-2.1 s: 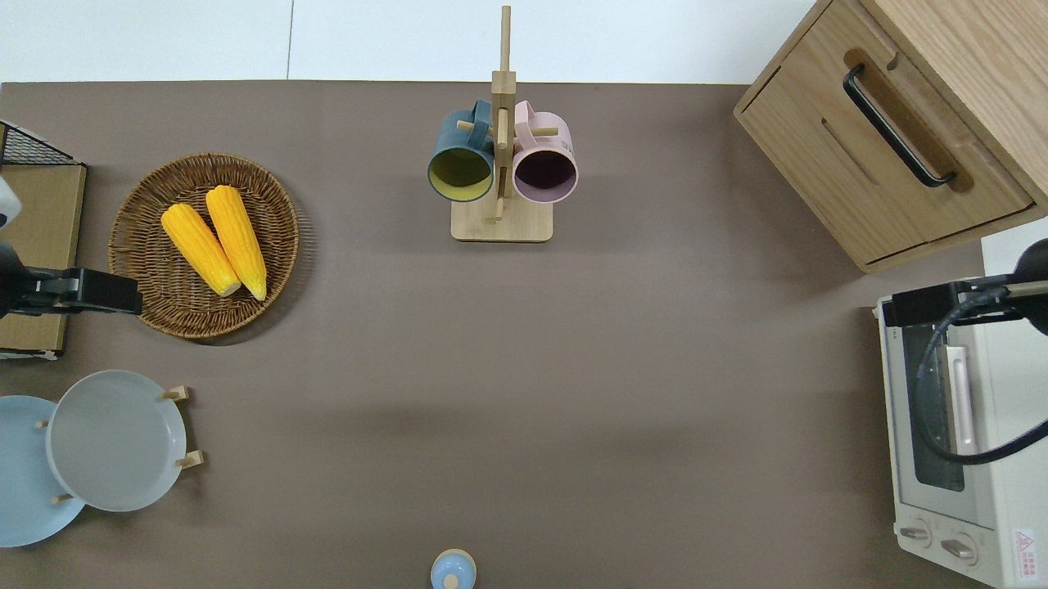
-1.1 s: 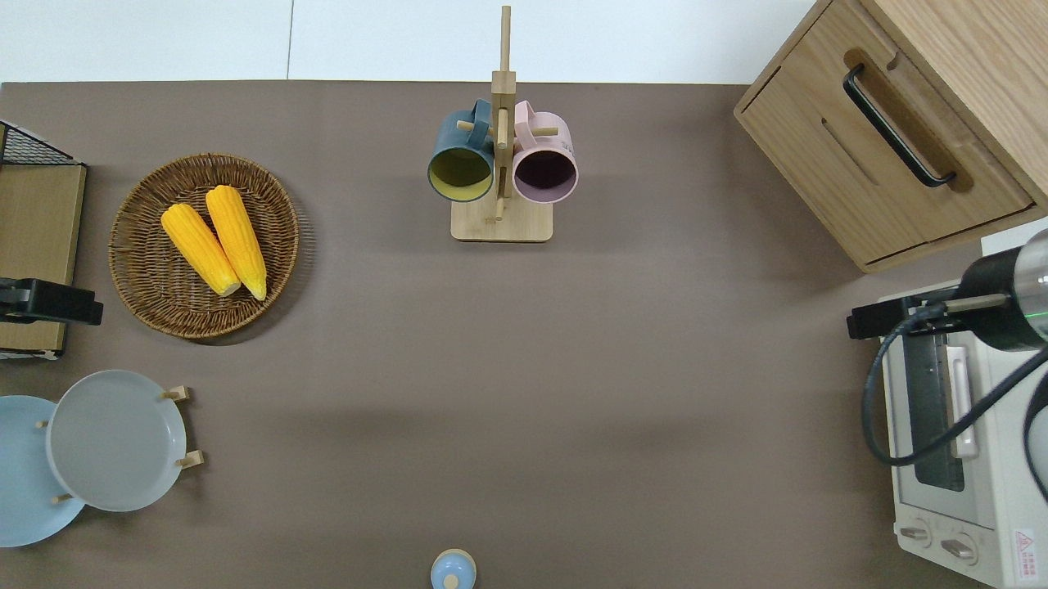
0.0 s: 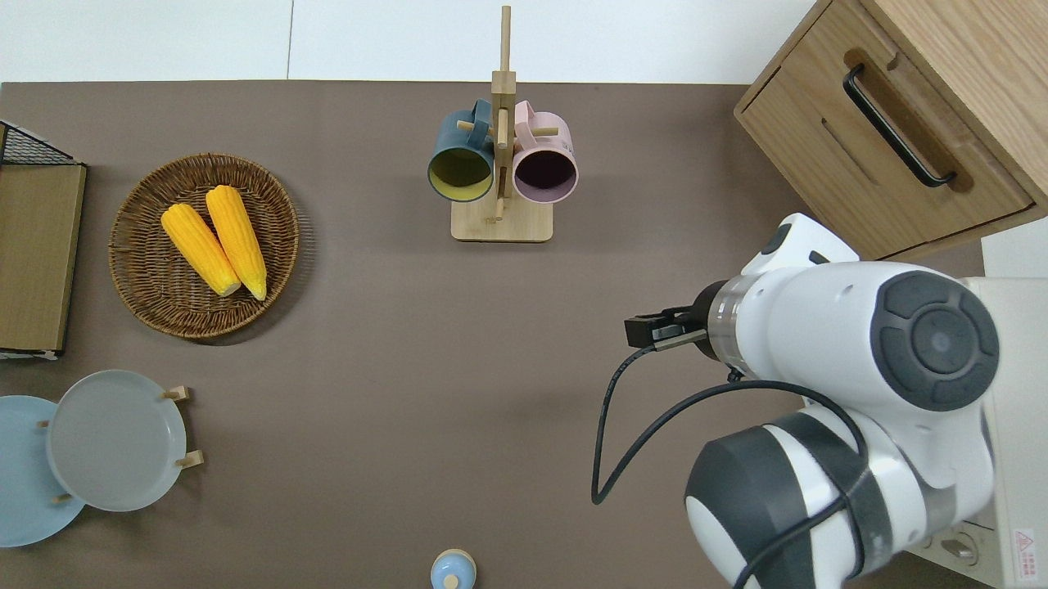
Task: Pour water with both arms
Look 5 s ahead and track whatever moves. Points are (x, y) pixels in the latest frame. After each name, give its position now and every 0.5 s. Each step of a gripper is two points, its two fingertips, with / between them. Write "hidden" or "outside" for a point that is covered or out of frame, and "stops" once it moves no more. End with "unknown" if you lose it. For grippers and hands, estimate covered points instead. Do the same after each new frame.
pink mug: (544, 157) (544, 157) (544, 157) (544, 157) (544, 157) (544, 157) (545, 156) (545, 155) (547, 152) (559, 145) (580, 135)
right gripper: (740, 344)/(740, 306) (676, 308)/(682, 272) (639, 272)/(650, 242) (609, 236)/(625, 214) (579, 200)/(599, 185) (561, 176)/(585, 168) (562, 166)/(578, 159) (564, 163)/(576, 156) (567, 161)/(578, 154) (579, 154)/(590, 147) (600, 145)/(611, 138)

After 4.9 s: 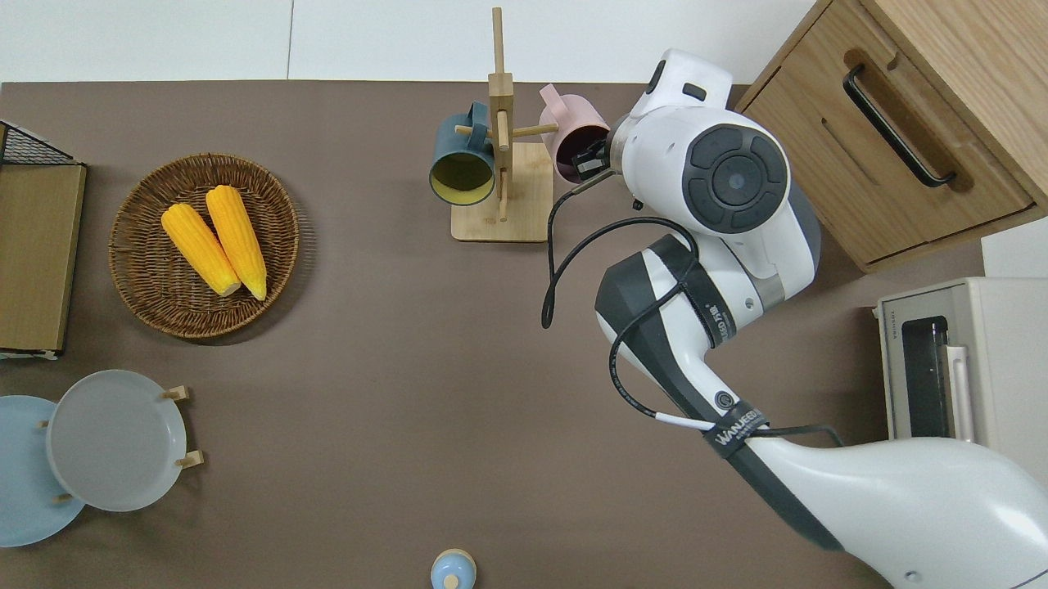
pink mug: (575, 136) (599, 132) (635, 136) (646, 170) (584, 261) (522, 351) (462, 406) (405, 406) (384, 400) (383, 394) (382, 390)
clear water bottle: hidden hidden hidden hidden hidden hidden (70, 346) (140, 372) (194, 391) (227, 405) (249, 419)
left gripper: outside outside outside outside outside outside (71, 364)/(73, 315) (145, 387)/(150, 343) (201, 405)/(207, 363) (233, 419)/(240, 378) (254, 433)/(264, 392)
right gripper: (594, 146)/(606, 139) (619, 142)/(630, 135) (657, 146)/(668, 139) (669, 178)/(680, 172) (606, 268)/(618, 264) (544, 357)/(555, 356) (483, 411)/(494, 412) (424, 413)/(436, 415) (402, 408)/(414, 409) (405, 398)/(424, 401) (412, 387)/(442, 393)

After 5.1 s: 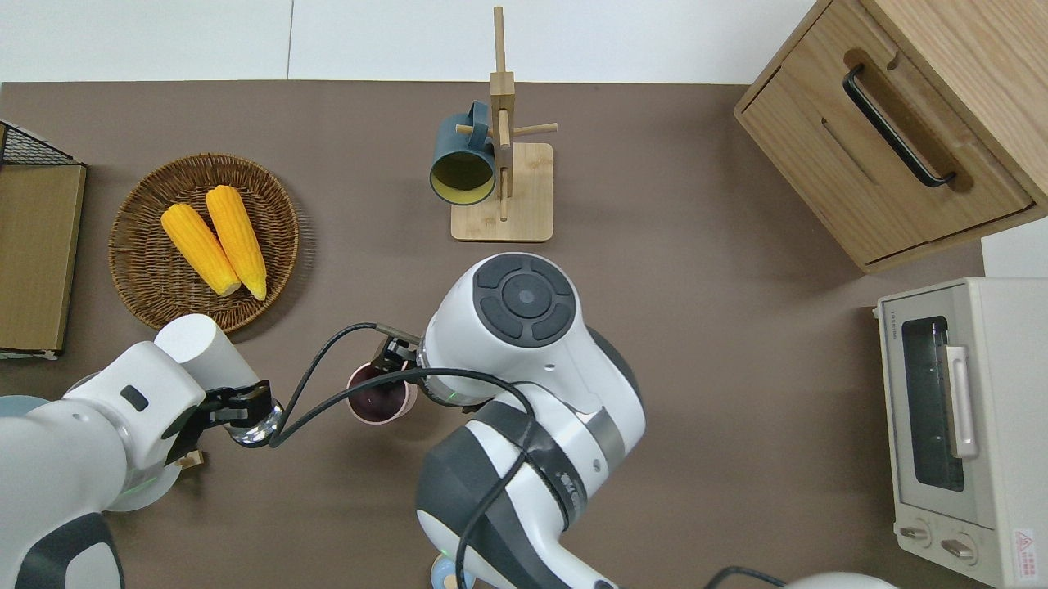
clear water bottle: (255, 422) (288, 450) (313, 468) (329, 485) (336, 493) (338, 498) (339, 501) (339, 501) (339, 496) (341, 488) (342, 482)
left gripper: (260, 437)/(270, 396) (293, 464)/(308, 428) (323, 486)/(341, 450) (340, 501)/(360, 467) (347, 509)/(368, 476) (349, 513)/(371, 481) (350, 515)/(372, 484) (350, 514)/(374, 482) (349, 504)/(377, 477) (346, 494)/(381, 472) (343, 486)/(384, 469)
right gripper: (414, 384)/(447, 391) (597, 362)/(630, 368) (868, 313)/(897, 319) outside outside outside outside outside outside outside outside

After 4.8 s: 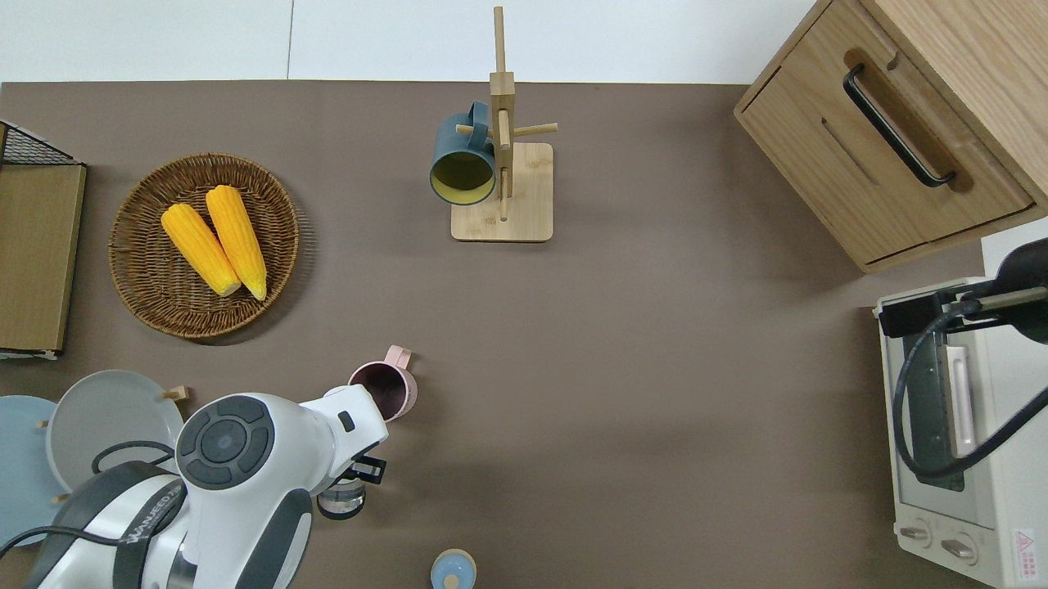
clear water bottle: (342, 484) (342, 478) (341, 473) (341, 470) (339, 468) (338, 467) (337, 466) (335, 465) (334, 465) (334, 475) (324, 465)
left gripper: (344, 489)/(383, 470) (341, 482)/(385, 468) (338, 475)/(382, 467) (336, 472)/(382, 465) (336, 470)/(382, 463) (335, 468)/(380, 462) (334, 468)/(379, 461) (332, 466)/(377, 459) (332, 465)/(377, 453) (335, 481)/(375, 462) (327, 474)/(359, 443)

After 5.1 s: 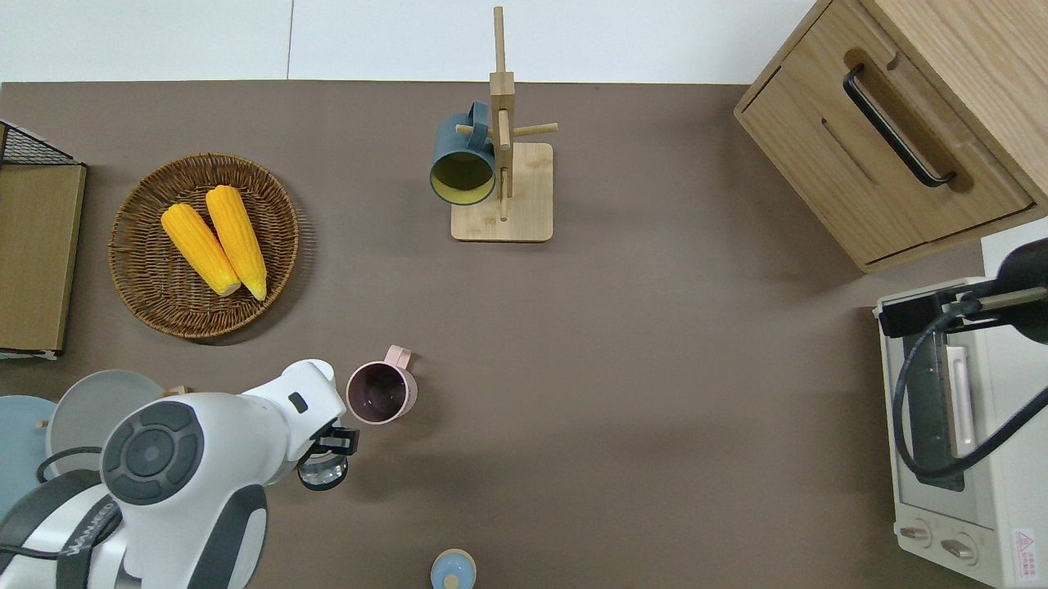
clear water bottle: (323, 463) (272, 417) (208, 363) (118, 294) (13, 219) hidden hidden hidden hidden hidden hidden
left gripper: (326, 473)/(357, 440) (275, 431)/(293, 390) (210, 378)/(216, 339) (120, 309)/(114, 268) (10, 239)/(0, 195) outside outside outside outside outside outside

